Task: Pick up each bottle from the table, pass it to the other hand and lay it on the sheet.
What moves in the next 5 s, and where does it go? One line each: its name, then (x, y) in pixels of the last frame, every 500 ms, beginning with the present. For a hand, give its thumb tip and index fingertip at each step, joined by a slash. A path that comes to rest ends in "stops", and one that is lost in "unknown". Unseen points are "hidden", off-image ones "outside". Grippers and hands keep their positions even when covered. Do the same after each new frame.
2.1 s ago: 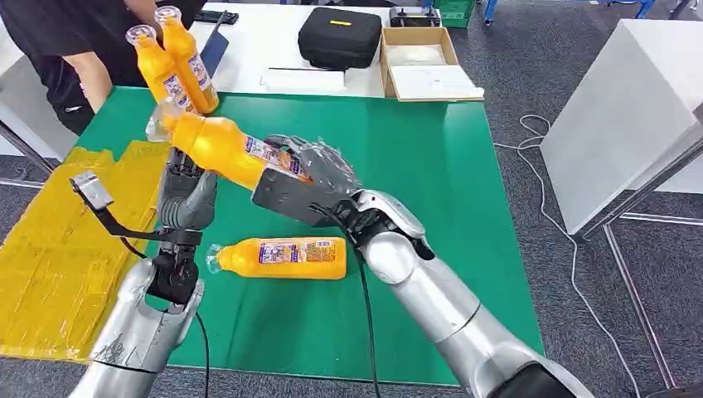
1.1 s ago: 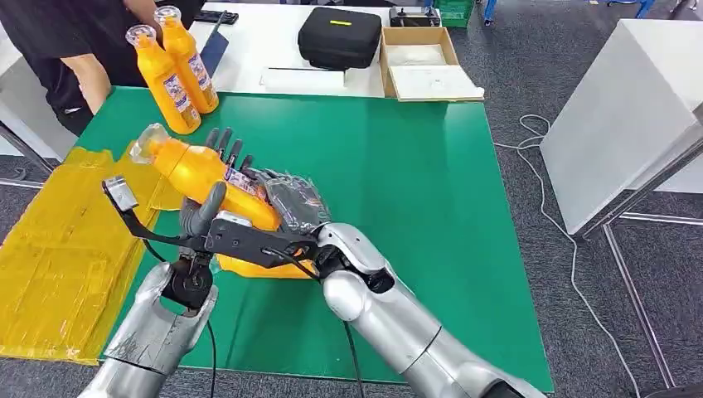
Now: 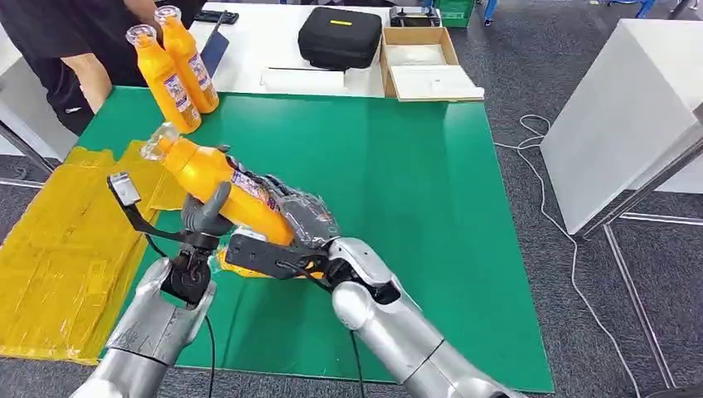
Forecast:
orange juice bottle: (223, 189) (201, 164) (148, 114) (121, 123) (133, 171) (170, 196) (207, 174) (243, 152) (280, 131) (291, 126) (213, 136)
left robot hand: (227, 184)/(224, 147) (192, 150)/(196, 131) (160, 111)/(147, 74) (147, 138)/(152, 87) (160, 188)/(164, 141) (168, 218)/(161, 165) (148, 183)/(131, 137) (127, 149)/(101, 109) (107, 114)/(70, 81) (101, 114)/(64, 80) (87, 113)/(48, 78)
right robot hand: (253, 236)/(246, 173) (326, 191)/(338, 147) (331, 194)/(342, 151) (330, 214)/(339, 169) (322, 234)/(328, 187) (312, 247)/(316, 198) (307, 248)/(317, 202) (302, 249)/(319, 207) (297, 250)/(320, 211) (295, 259)/(314, 219) (298, 272)/(313, 230)
human hand: outside outside outside outside outside outside outside outside (185, 111)/(204, 121) (254, 93)/(273, 103) (191, 105)/(205, 120)

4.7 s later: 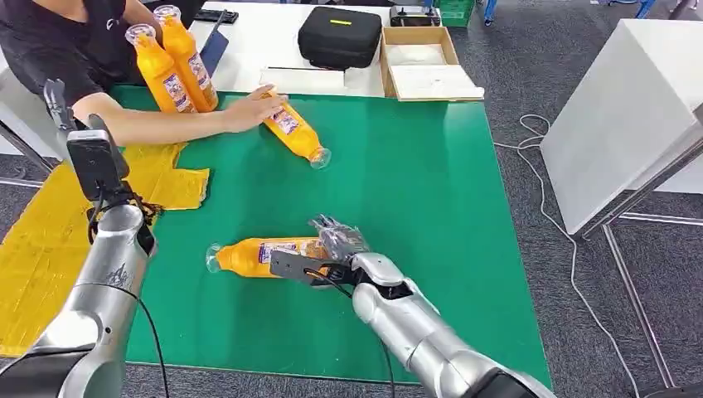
orange juice bottle: (290, 126) (162, 143) (31, 113) (86, 73) (147, 58) stops
orange juice bottle: (280, 258) (279, 262) (280, 265) (283, 244) (283, 153) (294, 84) (278, 103) (261, 122) (250, 132) (250, 127) (250, 124)
left robot hand: (94, 115)/(57, 81) (81, 111)/(42, 76) (69, 105)/(29, 70) (80, 105)/(53, 71) (130, 121)/(115, 93) (185, 146)/(151, 107) (207, 138)/(183, 94) (230, 130)/(216, 81) (244, 123)/(237, 73) (246, 116)/(239, 73) (248, 111)/(241, 74)
right robot hand: (294, 265)/(311, 222) (301, 276)/(314, 235) (306, 283)/(317, 243) (309, 262)/(322, 226) (311, 184)/(331, 148) (330, 130)/(345, 89) (314, 150)/(330, 109) (299, 171)/(315, 129) (289, 182)/(306, 140) (287, 179)/(305, 137) (286, 177)/(304, 134)
human hand: (271, 87)/(287, 98) (137, 116)/(150, 135) outside outside (143, 78)/(154, 100) outside outside outside outside outside outside

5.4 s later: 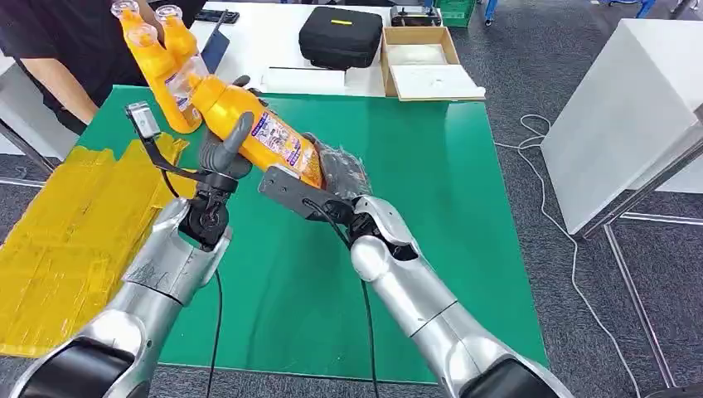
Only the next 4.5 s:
orange juice bottle: (252, 129) (194, 139) (141, 151) (87, 163) (106, 167) (144, 170) (181, 173) (166, 165) (150, 158) (141, 154)
left robot hand: (249, 113)/(244, 78) (182, 113)/(176, 95) (155, 142)/(148, 108) (128, 170)/(120, 121) (131, 191)/(126, 143) (140, 209)/(141, 168) (149, 228)/(156, 194) (167, 168)/(178, 138) (184, 108)/(200, 83) (194, 71)/(213, 49)
right robot hand: (286, 179)/(305, 135) (339, 156)/(355, 122) (348, 171)/(359, 136) (357, 186)/(364, 149) (346, 192)/(352, 152) (330, 195)/(335, 152) (313, 199)/(319, 153) (344, 181)/(350, 135) (375, 163)/(382, 116) (393, 153)/(401, 106)

